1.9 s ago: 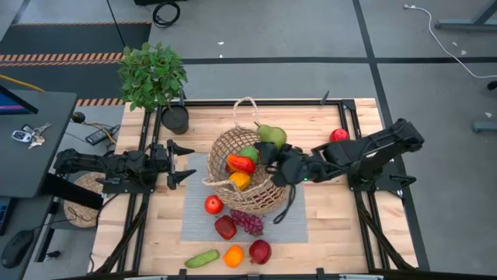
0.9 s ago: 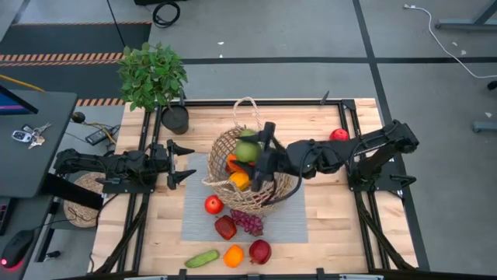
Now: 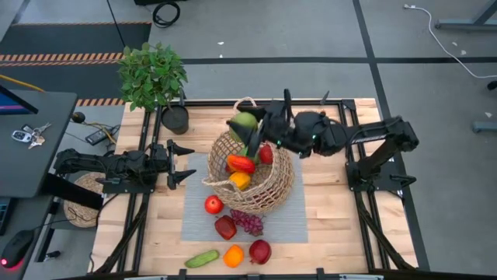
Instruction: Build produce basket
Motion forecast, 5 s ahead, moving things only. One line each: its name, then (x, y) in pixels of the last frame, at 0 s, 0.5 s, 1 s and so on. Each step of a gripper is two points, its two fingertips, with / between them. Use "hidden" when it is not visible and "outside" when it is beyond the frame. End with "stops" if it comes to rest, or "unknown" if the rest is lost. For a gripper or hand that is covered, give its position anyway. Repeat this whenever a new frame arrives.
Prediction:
green pear: (243, 127) (242, 124) (241, 127) (244, 134) (244, 142) (245, 150) (248, 157) (249, 154) (251, 151) (253, 146) (253, 145)
long red-orange pepper: (241, 163) (241, 163) (241, 163) (241, 163) (241, 163) (241, 164) (241, 164) (241, 165) (243, 166) (250, 170) (253, 172)
robot's right gripper: (228, 121)/(237, 107) (228, 115)/(236, 104) (227, 120)/(235, 108) (228, 130)/(237, 117) (227, 145)/(236, 133) (226, 156)/(235, 145) (227, 167)/(235, 155) (229, 165)/(233, 150) (232, 163)/(235, 145) (236, 153)/(241, 133) (267, 135)/(277, 116)

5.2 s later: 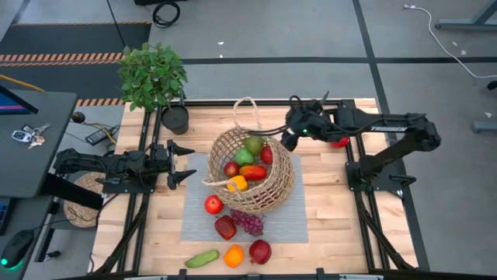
bright red apple: (339, 138) (339, 138) (339, 138) (339, 138) (339, 138) (339, 139) (333, 140) (311, 138) (289, 137) (283, 143) (273, 150)
robot's right gripper: (281, 129)/(293, 113) (306, 129)/(322, 120) (312, 130)/(328, 119) (323, 137)/(339, 127) (327, 137)/(345, 130) (328, 140)/(345, 133) (325, 141)/(340, 134) (302, 134)/(315, 127) (286, 139)/(289, 127) (283, 151)/(284, 132) (270, 161)/(276, 137)

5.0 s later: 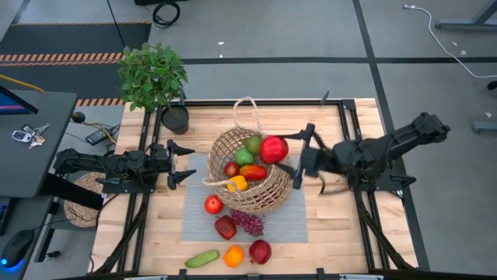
bright red apple: (273, 150) (264, 158) (262, 159) (257, 150) (250, 143) (252, 157) (254, 171) (284, 193) (293, 196) (268, 168) (252, 162)
robot's right gripper: (270, 161)/(276, 137) (260, 171)/(262, 154) (259, 170)/(259, 159) (251, 147)/(263, 127) (241, 148)/(250, 133) (243, 159)/(246, 146) (251, 173)/(246, 158) (291, 200)/(270, 187) (308, 202)/(283, 191) (274, 182)/(261, 163) (251, 173)/(246, 153)

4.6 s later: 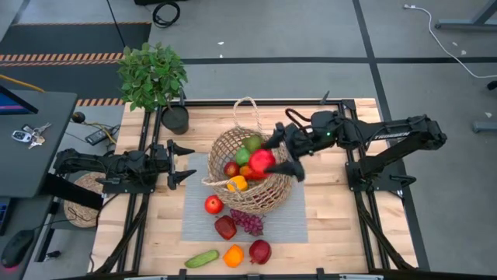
bright red apple: (262, 162) (250, 163) (241, 162) (243, 157) (236, 161) (234, 164) stops
robot's right gripper: (264, 172)/(257, 152) (248, 174)/(244, 154) (236, 171)/(236, 150) (238, 167)/(241, 146) (230, 170)/(233, 150) (232, 178)/(232, 159) (233, 175)/(234, 156) (233, 162)/(236, 141) (243, 208)/(237, 179) (255, 270)/(243, 246) (260, 269)/(249, 248)

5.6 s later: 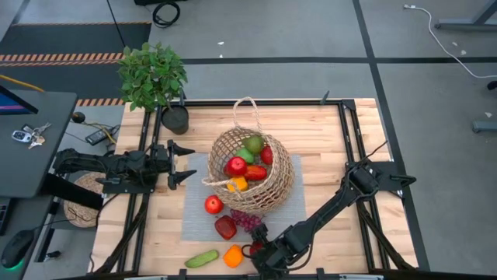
dark red pomegranate: (260, 250) (256, 243) (252, 236) (253, 198) (256, 173) (257, 166) (260, 157) (261, 156) (261, 146) (259, 141) (253, 144)
robot's right gripper: (265, 264)/(255, 244) (264, 263)/(255, 244) (251, 247)/(247, 224) (252, 213)/(255, 185) (253, 183)/(259, 155) (260, 177)/(255, 162) (264, 168)/(257, 159) (266, 163)/(256, 160) (265, 163)/(255, 159) (266, 142)/(254, 140) (257, 156)/(247, 148)

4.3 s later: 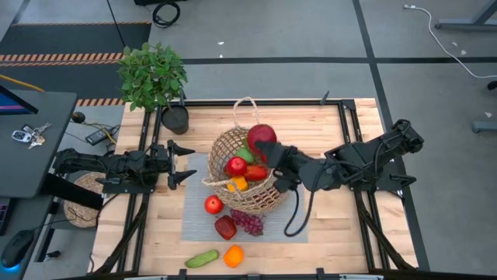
dark red pomegranate: (262, 139) (255, 143) (249, 146) (246, 140) (257, 150) (281, 164) (308, 178) (289, 175) (270, 172) (251, 169) (241, 162)
robot's right gripper: (266, 147)/(255, 144) (263, 145)/(251, 147) (249, 163)/(245, 141) (242, 149)/(250, 127) (251, 157)/(254, 135) (293, 162)/(291, 142) (313, 189)/(304, 166) (315, 192)/(306, 168) (282, 170)/(286, 148) (246, 177)/(253, 159) (235, 167)/(243, 149)

